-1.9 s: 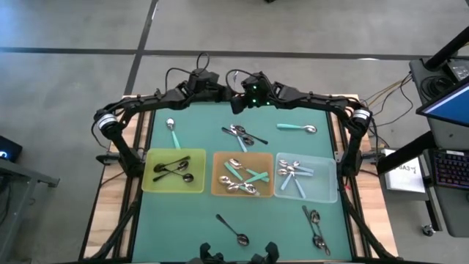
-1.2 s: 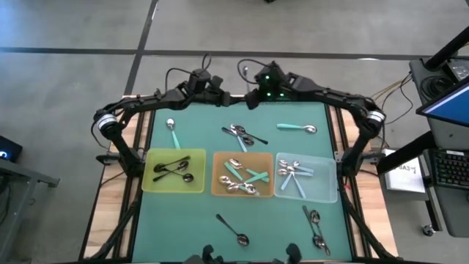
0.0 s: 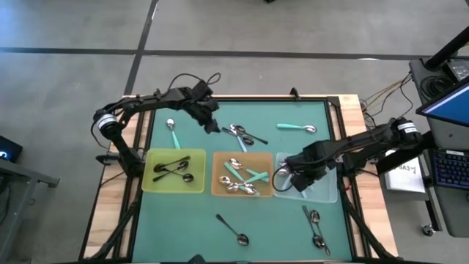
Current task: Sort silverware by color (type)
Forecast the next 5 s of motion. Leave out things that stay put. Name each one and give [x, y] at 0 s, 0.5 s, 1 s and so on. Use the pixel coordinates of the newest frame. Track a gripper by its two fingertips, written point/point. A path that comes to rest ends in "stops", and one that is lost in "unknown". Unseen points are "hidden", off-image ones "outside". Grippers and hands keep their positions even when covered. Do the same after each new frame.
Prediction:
green-handled spoon: [174, 134] [174, 134] [174, 134] [174, 134] [178, 132] [198, 118] [223, 101] [232, 99] [235, 99] [237, 100] [249, 108]
robot's left gripper: [218, 129]/[220, 132] [182, 126]/[185, 130] [176, 138]/[181, 139] [174, 135]/[179, 136] [175, 138]/[178, 139] [202, 121]/[204, 121] [223, 101]/[224, 101] [235, 103]/[236, 103] [238, 105]/[239, 105] [239, 107]/[240, 107] [240, 114]/[242, 114]
robot's right gripper: [309, 183]/[313, 180] [300, 178]/[304, 174] [295, 167]/[298, 164] [293, 156]/[297, 153] [289, 153]/[293, 149] [271, 141]/[274, 139] [252, 116]/[256, 115] [239, 115]/[244, 114] [231, 114]/[236, 111] [235, 115]/[236, 114] [256, 124]/[257, 123]

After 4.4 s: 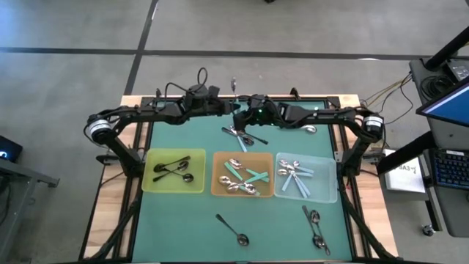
green-handled spoon: [234, 100] [246, 100] [260, 140] [251, 149] [249, 170] [249, 181] stops
green-handled spoon: [297, 128] [297, 128] [297, 128] [297, 128] [297, 128] [297, 128] [297, 128] [296, 128] [296, 130] [290, 126] [265, 108]
robot's left gripper: [239, 106]/[240, 106] [240, 113]/[242, 113] [240, 116]/[242, 117] [240, 120]/[241, 120] [239, 122]/[240, 123] [239, 121]/[240, 122] [239, 117]/[240, 118] [238, 112]/[239, 113] stops
robot's right gripper: [234, 115]/[236, 114] [248, 118]/[249, 117] [270, 158]/[271, 157] [259, 171]/[259, 170] [256, 173]/[258, 168] [271, 152]/[275, 149] [290, 132]/[294, 129] [287, 126]/[291, 122] [289, 130]/[292, 126] [289, 128]/[290, 127] [255, 96]/[257, 95]

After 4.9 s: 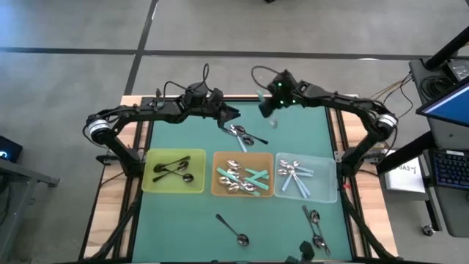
green-handled spoon: [267, 109] [256, 104] [245, 99] [239, 97] [239, 104] [237, 127] [234, 149] [236, 154] [238, 160] [241, 176] [241, 174]
robot's left gripper: [239, 112]/[240, 115] [240, 96]/[242, 99] [239, 94]/[241, 97] [241, 95]/[242, 96] [242, 103]/[242, 104] [236, 139]/[236, 139] [234, 153]/[233, 154] [237, 158]/[237, 158] [237, 160]/[237, 162] [236, 140]/[237, 144] [238, 130]/[239, 135]
robot's right gripper: [263, 104]/[264, 103] [243, 85]/[244, 84] [238, 91]/[239, 90] [235, 94]/[236, 92] [235, 100]/[239, 93] [254, 103]/[259, 97] [258, 106]/[264, 101] [261, 111]/[267, 105] [270, 115]/[276, 109] [275, 116]/[281, 109] [277, 112]/[284, 105]

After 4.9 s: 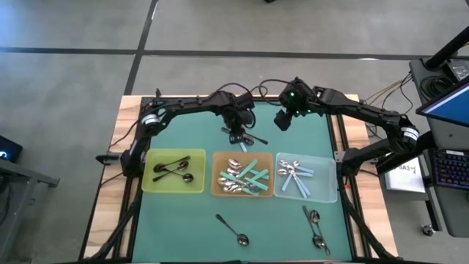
black spoon: [238, 136] [236, 137] [234, 137] [234, 137] [234, 137] [233, 137] [230, 138] [229, 137] [229, 135] [229, 132] [213, 148]
blue-handled spoon: [239, 138] [236, 139] [234, 139] [234, 139] [234, 139] [232, 140] [228, 140] [228, 139] [232, 137] [235, 136] [235, 136]
black spoon: [251, 135] [247, 133] [245, 132] [245, 132] [245, 132] [245, 132] [245, 132] [245, 130] [245, 128] stops
robot's left gripper: [239, 131]/[240, 135] [236, 133]/[236, 136] [230, 135]/[231, 137] [241, 134]/[242, 137] [238, 135]/[239, 137] [236, 135]/[237, 138] [221, 139]/[222, 142] [221, 139]/[222, 141] [224, 138]/[224, 138] [226, 135]/[226, 135] [210, 146]/[210, 146]

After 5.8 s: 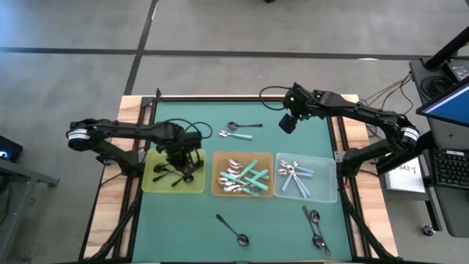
black spoon: [320, 232] [320, 232] [320, 232] [320, 232] [320, 232] [320, 232] [320, 232] [304, 207] [288, 183] [274, 166] [269, 161]
robot's left gripper: [180, 169]/[181, 171] [192, 161]/[195, 166] [199, 157]/[200, 163] [201, 154]/[203, 160] [217, 146]/[219, 152] [225, 140]/[226, 147] [225, 144]/[227, 151] [227, 159]/[228, 166] [259, 177]/[259, 185] [263, 164]/[265, 171] [269, 160]/[271, 167]
robot's right gripper: [285, 117]/[291, 110] [293, 141]/[301, 135] [293, 164]/[303, 160] [315, 204]/[326, 201] [324, 222]/[334, 217] [317, 231]/[326, 225] [319, 228]/[322, 226] [316, 221]/[316, 221] [288, 181]/[288, 181] [273, 163]/[273, 163] [268, 157]/[268, 157]

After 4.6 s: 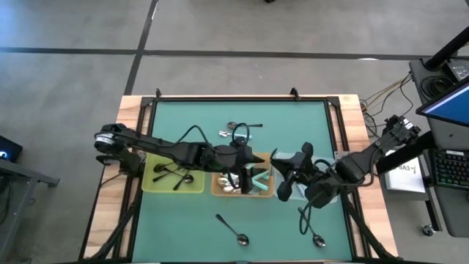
black spoon: [271, 163] [269, 160] [266, 161] [262, 163] [240, 166] [216, 171] [192, 175] [172, 178] stops
robot's left gripper: [265, 162]/[266, 169] [269, 159]/[271, 166] [270, 158]/[271, 162] [270, 166]/[270, 166] [241, 169]/[241, 169] [186, 167]/[186, 167] [169, 173]/[169, 173] [181, 176]/[183, 181] [193, 176]/[195, 181] [205, 177]/[207, 182] [226, 192]/[226, 197]
robot's right gripper: [271, 161]/[271, 161] [268, 157]/[268, 157] [264, 159]/[264, 159] [264, 161]/[265, 160] [277, 189]/[280, 182] [304, 208]/[308, 204] [311, 225]/[315, 221] [313, 230]/[318, 225] [311, 232]/[316, 228] [312, 229]/[313, 228] [299, 221]/[299, 221]

